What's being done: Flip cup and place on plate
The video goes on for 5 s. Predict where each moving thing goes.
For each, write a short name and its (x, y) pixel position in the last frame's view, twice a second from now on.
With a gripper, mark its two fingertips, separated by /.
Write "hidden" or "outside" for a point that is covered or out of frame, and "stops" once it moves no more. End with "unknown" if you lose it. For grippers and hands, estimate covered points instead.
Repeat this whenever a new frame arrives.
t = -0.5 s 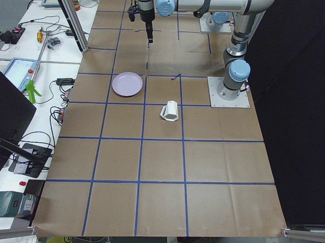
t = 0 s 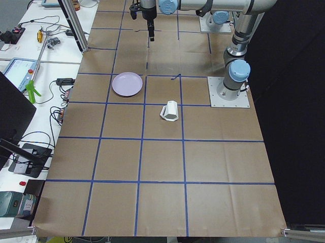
black robot gripper: (152, 41)/(152, 39) (151, 50)/(150, 48) (149, 60)/(149, 57) (156, 78)/(155, 75) (164, 98)/(163, 95) (171, 118)/(171, 114) (172, 120)/(172, 117) (173, 116)/(172, 116) (174, 111)/(173, 115) (173, 109)/(173, 113) (173, 108)/(173, 111)

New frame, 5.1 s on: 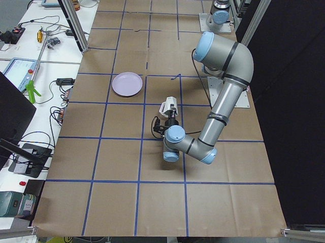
white faceted cup: (169, 107) (162, 98) (156, 89) (148, 80) (139, 76) (130, 71) (128, 72) (129, 76) (129, 79) stops
black robot gripper: (173, 108)/(173, 110) (165, 98)/(165, 100) (158, 88)/(158, 89) (150, 78)/(150, 79) (141, 73)/(141, 72) (133, 67)/(133, 66) (130, 68)/(130, 66) (131, 72)/(131, 70) (133, 74)/(133, 71) (138, 64)/(138, 61) (145, 53)/(145, 51)

